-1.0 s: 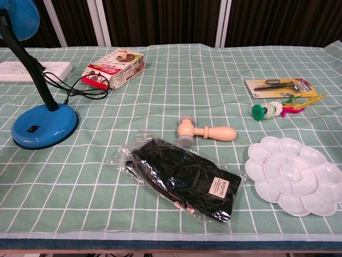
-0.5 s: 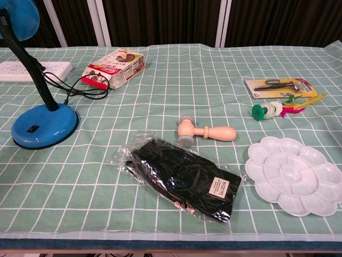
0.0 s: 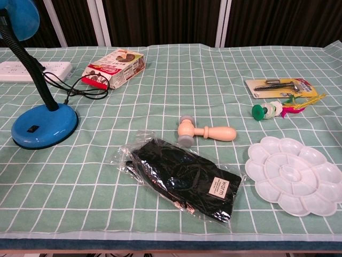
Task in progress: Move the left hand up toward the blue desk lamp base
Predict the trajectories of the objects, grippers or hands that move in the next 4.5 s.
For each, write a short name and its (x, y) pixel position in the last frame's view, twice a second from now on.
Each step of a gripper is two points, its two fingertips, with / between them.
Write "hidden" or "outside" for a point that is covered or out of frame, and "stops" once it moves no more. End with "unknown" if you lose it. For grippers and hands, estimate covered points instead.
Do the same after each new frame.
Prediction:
left gripper: outside outside (9, 114)/(8, 115) (21, 120)/(20, 121) (31, 125)/(30, 127) (35, 125)/(34, 127) (34, 124)/(33, 126) (36, 127)/(35, 128) (36, 128)/(35, 129) (30, 130)/(28, 132)

